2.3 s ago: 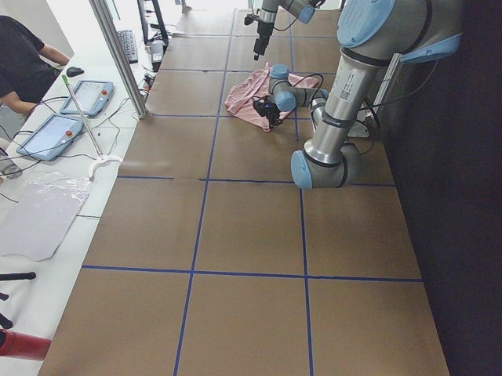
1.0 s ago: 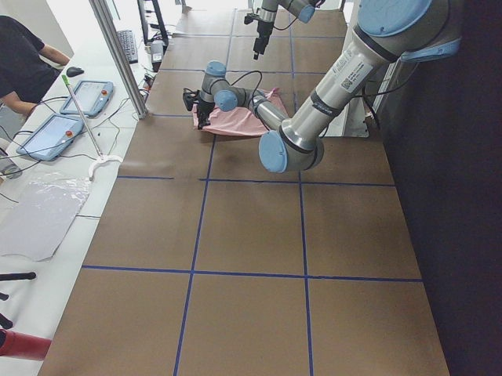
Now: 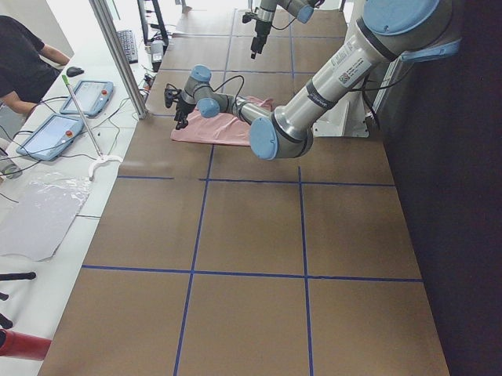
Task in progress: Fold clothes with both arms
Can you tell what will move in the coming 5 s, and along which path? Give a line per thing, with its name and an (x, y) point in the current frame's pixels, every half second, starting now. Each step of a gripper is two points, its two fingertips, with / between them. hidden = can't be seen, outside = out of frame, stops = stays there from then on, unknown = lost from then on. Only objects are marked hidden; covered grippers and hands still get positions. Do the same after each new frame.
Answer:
robot's left gripper: (177, 129)/(177, 123) (208, 137)/(204, 121) (251, 140)/(241, 126) (276, 144)/(265, 133) (279, 147)/(267, 136) (277, 149)/(267, 139) (272, 144)/(271, 143) (273, 136)/(272, 136) stops
robot's right gripper: (253, 59)/(259, 55) (253, 59)/(259, 54) (253, 59)/(259, 55) (253, 59)/(259, 55) (253, 60)/(259, 55) (252, 60)/(258, 55) (252, 60)/(258, 55) (255, 66)/(261, 61) (259, 88)/(267, 81) (263, 99)/(271, 92) (262, 105)/(270, 96)

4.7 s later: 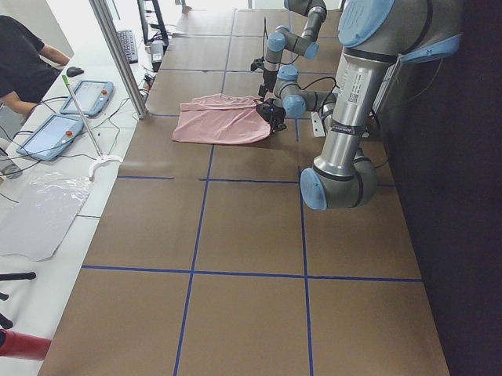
pink shirt: (224, 121) (224, 121) (224, 121) (224, 120) (225, 119) (230, 119) (236, 120) (243, 120) (243, 121) (238, 121) (233, 122)
robot's left gripper: (272, 134)/(272, 134) (272, 135)/(271, 135) (272, 135)/(272, 134) (272, 135)/(272, 135) (272, 135)/(272, 135) (276, 129)/(276, 129) (299, 118)/(299, 118) (292, 118)/(292, 117) (252, 118)/(252, 117) (211, 134)/(209, 130) (202, 141)/(196, 126)
robot's right gripper: (263, 101)/(271, 93) (261, 106)/(269, 98) (261, 107)/(269, 99) (264, 106)/(267, 103) (265, 105)/(266, 104) (267, 99)/(268, 99) (281, 95)/(282, 94) (277, 95)/(277, 94) (247, 98)/(247, 98) (209, 104)/(214, 102) (193, 93)/(204, 89)

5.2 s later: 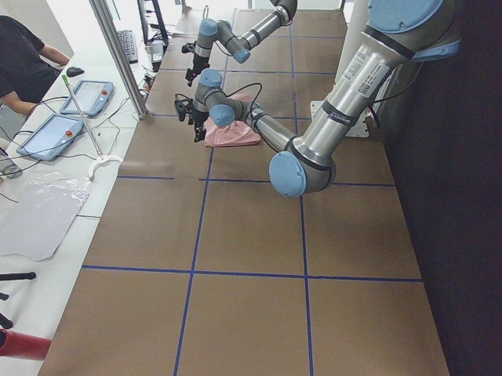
robot's left gripper: (195, 142)/(190, 126) (168, 159)/(169, 141) (150, 201)/(164, 182) (171, 249)/(190, 225) (187, 285)/(204, 259) (201, 285)/(214, 258) (206, 270)/(215, 242) stops
robot's right gripper: (191, 86)/(201, 82) (198, 50)/(204, 42) (226, 14)/(225, 5) (249, 4)/outside (249, 7)/(248, 2) (246, 10)/(246, 6) stops

